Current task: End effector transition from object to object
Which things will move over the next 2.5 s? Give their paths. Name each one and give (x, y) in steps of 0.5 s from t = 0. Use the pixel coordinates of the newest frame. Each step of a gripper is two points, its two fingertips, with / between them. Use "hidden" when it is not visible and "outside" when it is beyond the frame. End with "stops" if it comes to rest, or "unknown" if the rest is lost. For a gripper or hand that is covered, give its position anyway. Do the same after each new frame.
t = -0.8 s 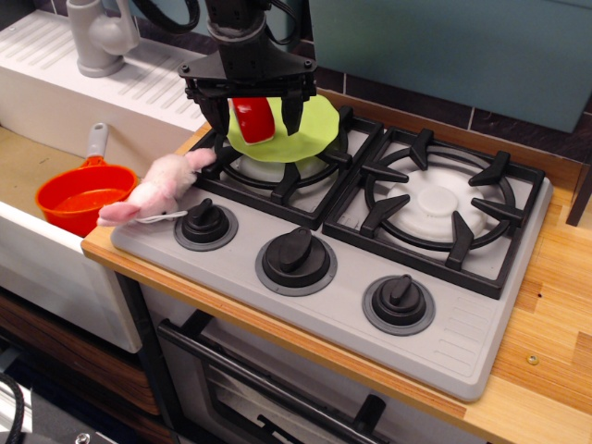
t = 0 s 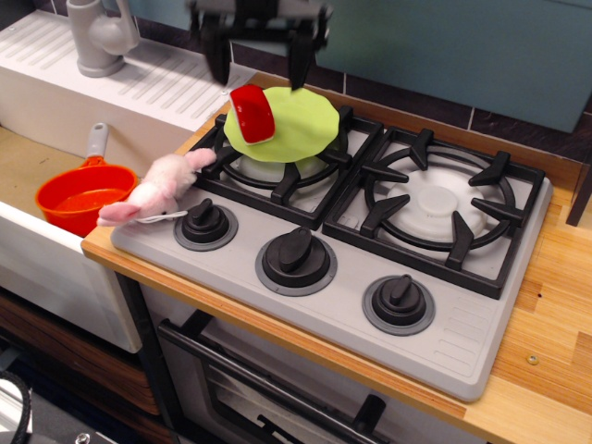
black robot gripper: (222, 85)/(296, 89) (203, 33)/(285, 46) (135, 80)/(219, 91) (132, 129)/(207, 136) (119, 179)/(188, 186) (119, 197)/(191, 203)

